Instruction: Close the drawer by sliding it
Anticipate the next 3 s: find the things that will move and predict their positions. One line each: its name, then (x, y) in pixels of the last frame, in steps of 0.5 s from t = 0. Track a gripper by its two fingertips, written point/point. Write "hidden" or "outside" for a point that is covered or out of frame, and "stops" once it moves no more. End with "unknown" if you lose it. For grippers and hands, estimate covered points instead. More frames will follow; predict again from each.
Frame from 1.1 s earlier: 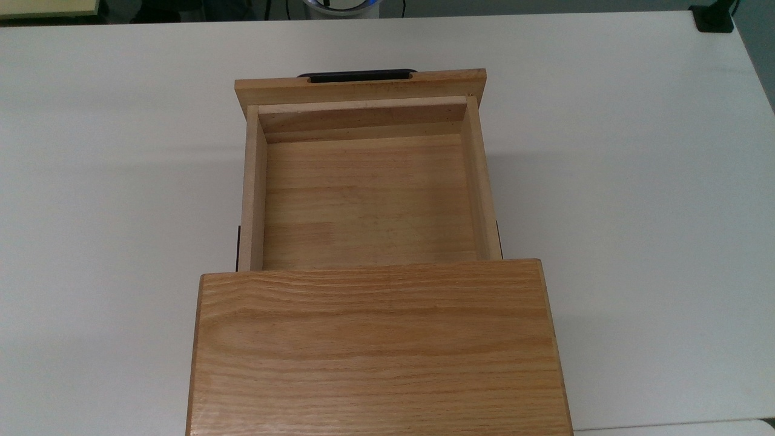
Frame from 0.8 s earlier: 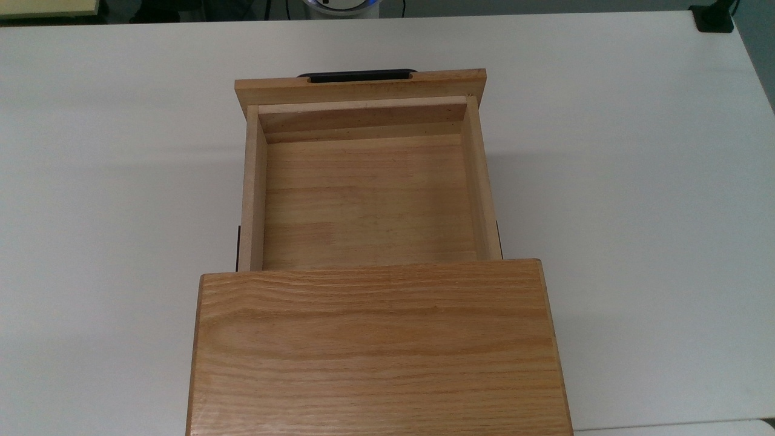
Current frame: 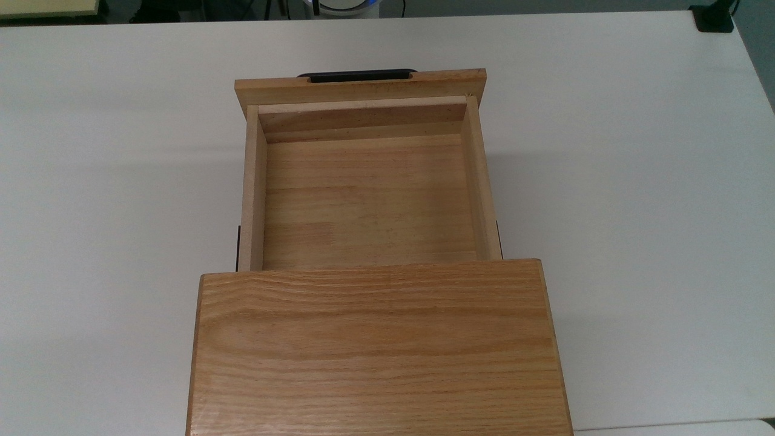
wooden drawer with black handle: (367, 182) (367, 182) (371, 246) (376, 337) (377, 369) stops
gripper: (286, 15)/(318, 15) (358, 71)/(358, 71) (372, 144)/(372, 144) (380, 245)/(380, 245) (373, 276)/(375, 276) (334, 120)/(340, 121) (271, 21)/(327, 27)

